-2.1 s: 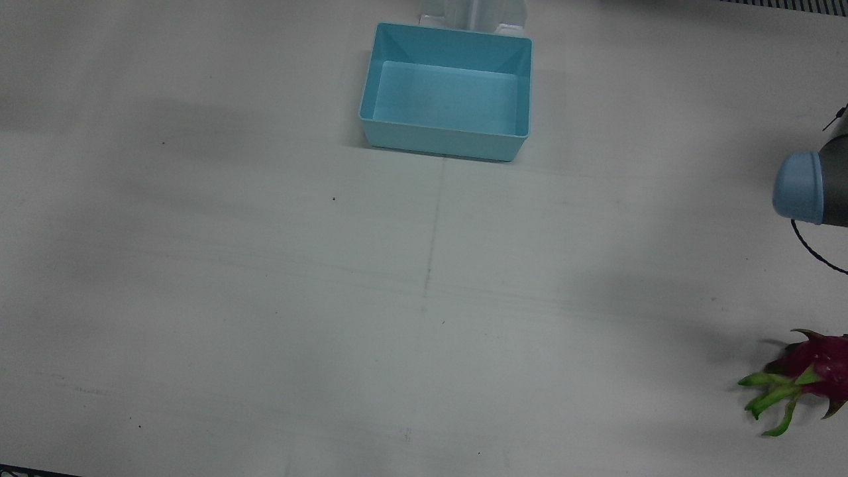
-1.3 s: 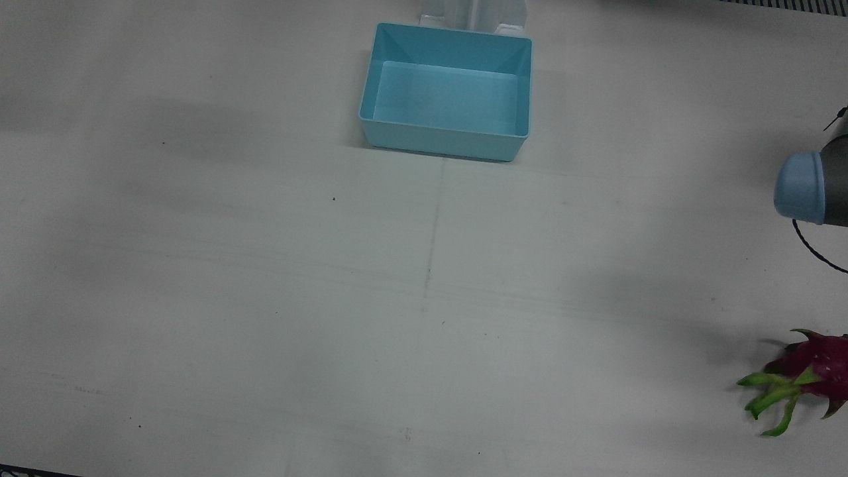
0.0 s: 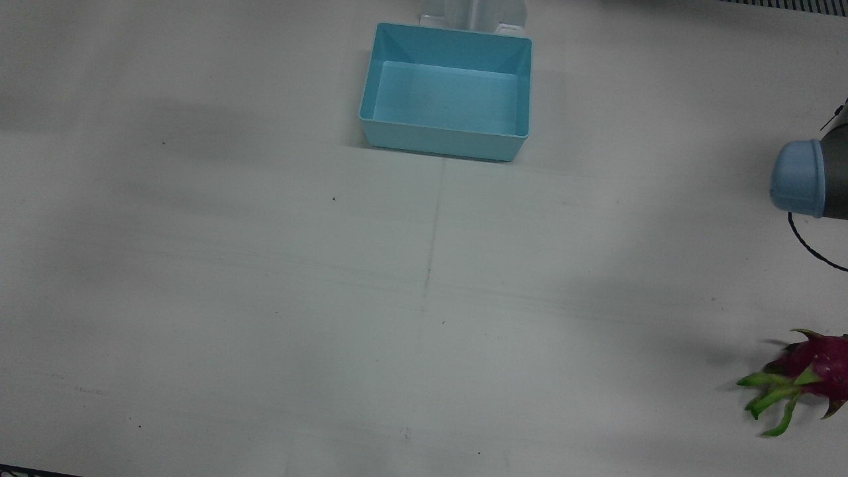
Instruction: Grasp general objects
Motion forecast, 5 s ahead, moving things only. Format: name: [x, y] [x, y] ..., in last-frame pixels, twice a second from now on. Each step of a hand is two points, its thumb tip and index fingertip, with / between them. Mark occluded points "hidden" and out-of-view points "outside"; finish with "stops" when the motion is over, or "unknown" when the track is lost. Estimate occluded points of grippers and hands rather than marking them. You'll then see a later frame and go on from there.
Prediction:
white five-fingered robot hand: outside outside outside outside outside outside outside outside [830, 284]/[847, 398] [818, 295]/[847, 407] [805, 306]/[847, 417]

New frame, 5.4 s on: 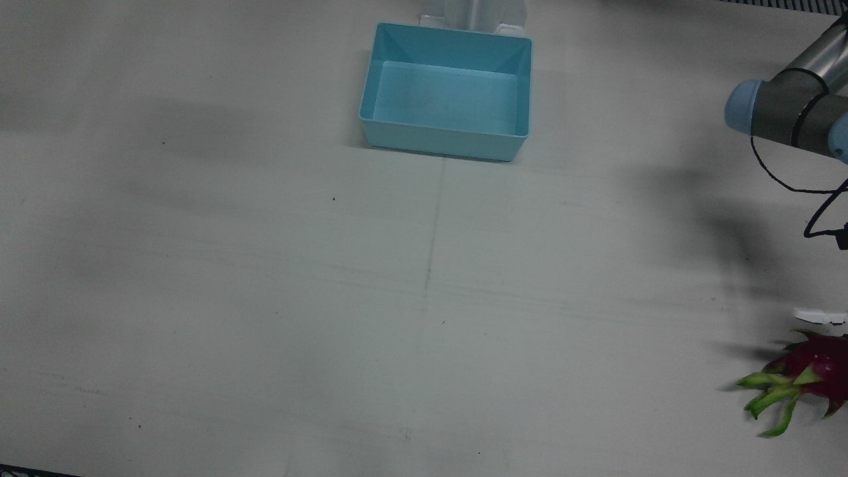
pink dragon fruit: [814, 372] [814, 372] [814, 372] [813, 372] [809, 371] [806, 370] [802, 364] [798, 354] [795, 345] [792, 334] [771, 324]
white five-fingered robot hand: [796, 314]/[847, 424] [766, 309]/[847, 423] [766, 312]/[847, 428] [764, 315]/[846, 431] [755, 313]/[839, 427] [745, 312]/[832, 423] [745, 317]/[823, 410] [751, 326]/[813, 392] [756, 335]/[803, 375] [769, 337]/[800, 362] [763, 335]/[779, 356]

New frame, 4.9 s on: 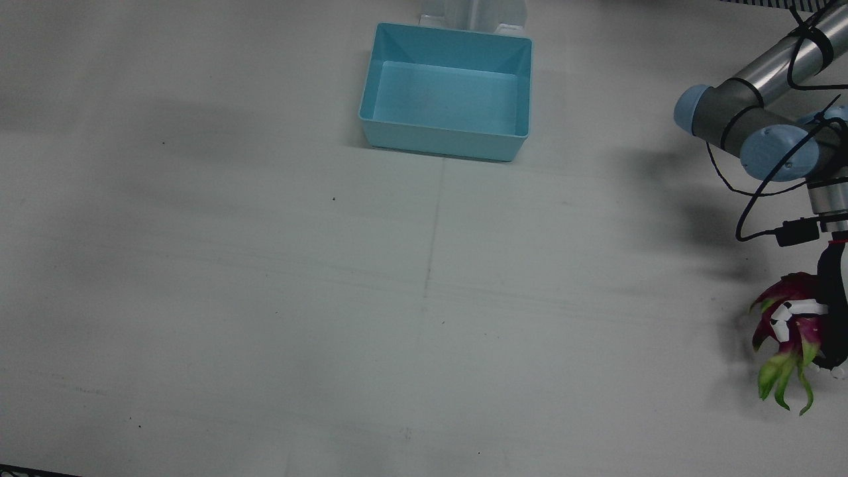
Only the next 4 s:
pink dragon fruit: [791, 325] [714, 322] [680, 309] [620, 260] [510, 166] [440, 90] [422, 36] [412, 7] hidden
white five-fingered robot hand: [782, 337]/[800, 355] [708, 329]/[718, 360] [691, 286]/[673, 350] [649, 213]/[604, 298] [554, 110]/[488, 192] [488, 41]/[412, 107] [459, 15]/[390, 50] [438, 0]/[372, 14] [424, 0]/[360, 4]

